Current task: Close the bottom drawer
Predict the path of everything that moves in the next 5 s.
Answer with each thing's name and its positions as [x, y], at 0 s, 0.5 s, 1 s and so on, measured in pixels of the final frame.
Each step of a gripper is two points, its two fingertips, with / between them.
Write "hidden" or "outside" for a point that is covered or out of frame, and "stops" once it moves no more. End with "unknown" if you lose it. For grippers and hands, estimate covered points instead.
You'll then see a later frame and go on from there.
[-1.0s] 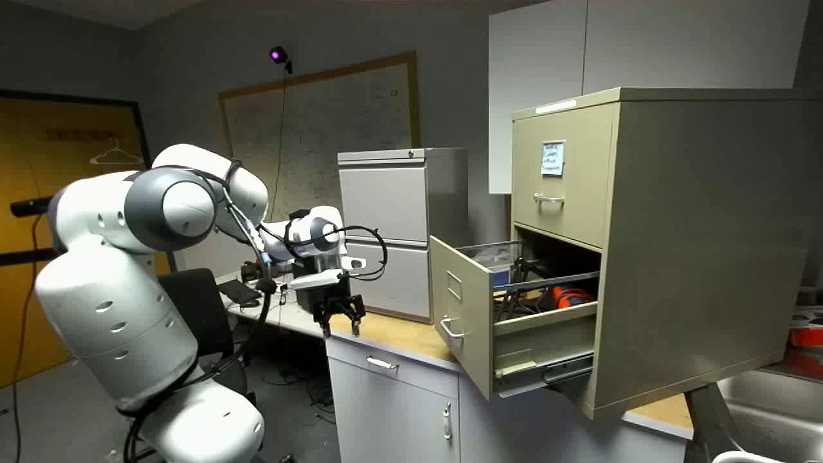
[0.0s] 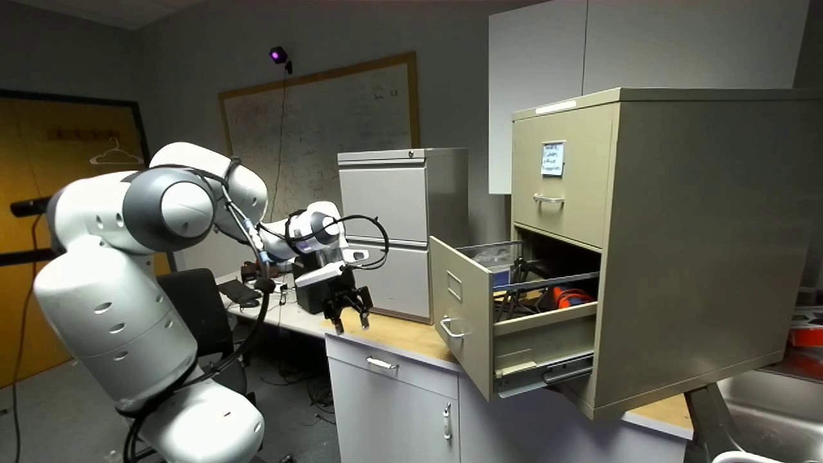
beige filing cabinet drawer: [507, 314] [507, 314] [507, 314] [521, 310] [541, 306] [550, 304] [550, 304] [550, 304] [550, 304] [552, 303] [559, 300]
gripper: [366, 327]/[341, 332] [391, 305]/[383, 311] [431, 267]/[431, 267] [455, 256]/[455, 256] [499, 248]/[499, 248] [543, 230]/[543, 230] [559, 224]/[559, 224] [503, 211]/[503, 211] [473, 255]/[473, 255] [506, 284]/[505, 284] [527, 276]/[527, 276]

